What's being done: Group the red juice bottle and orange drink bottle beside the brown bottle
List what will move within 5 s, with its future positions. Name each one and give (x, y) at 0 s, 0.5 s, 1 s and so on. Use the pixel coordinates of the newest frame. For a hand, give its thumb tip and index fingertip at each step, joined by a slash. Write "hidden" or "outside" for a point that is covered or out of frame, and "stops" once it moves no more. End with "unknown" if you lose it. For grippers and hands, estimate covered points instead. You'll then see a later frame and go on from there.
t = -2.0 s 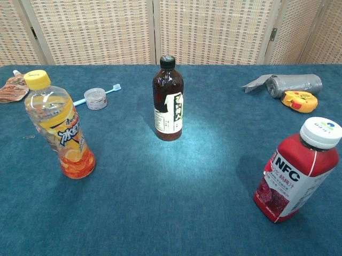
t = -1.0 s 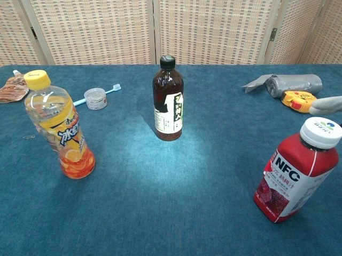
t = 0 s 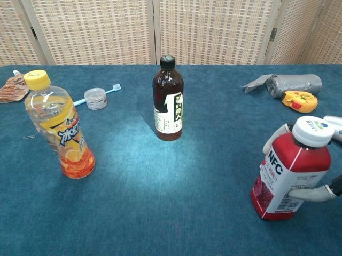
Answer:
red juice bottle: (292, 169) (290, 128) (283, 84) (262, 81) (244, 85) (234, 87) (233, 88) (234, 90) (230, 88) stops
right robot hand: (289, 194)/(264, 152) (283, 153)/(266, 114) (274, 103)/(266, 71) (253, 97)/(249, 72) (236, 98)/(234, 75) (226, 100)/(225, 77) (225, 101)/(224, 78) (226, 103)/(225, 78) (232, 97)/(229, 45) (257, 87)/(244, 30) outside

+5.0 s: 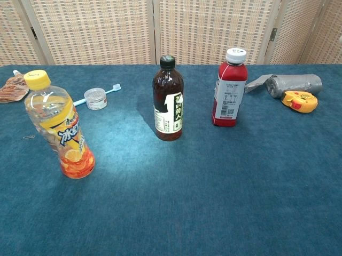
orange drink bottle with yellow cap: (60, 126) (60, 126) (60, 126) (60, 126) (68, 124) (59, 126) (81, 109) (94, 105) (98, 106) (95, 105) (92, 106)
left robot hand: outside outside (7, 147)/(26, 86) (42, 145)/(59, 86) (70, 146)/(84, 92) (77, 134)/(79, 114) (99, 121)/(97, 94) (112, 116)/(109, 88) (114, 119)/(110, 89) (107, 116)/(107, 68) (88, 114)/(91, 67)

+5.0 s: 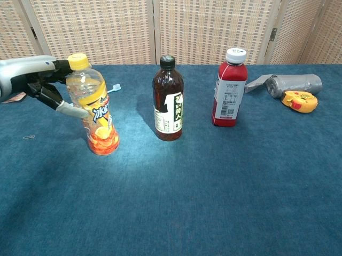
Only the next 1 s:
left robot hand: (88, 114)/(91, 67) (37, 134)/(56, 75) outside

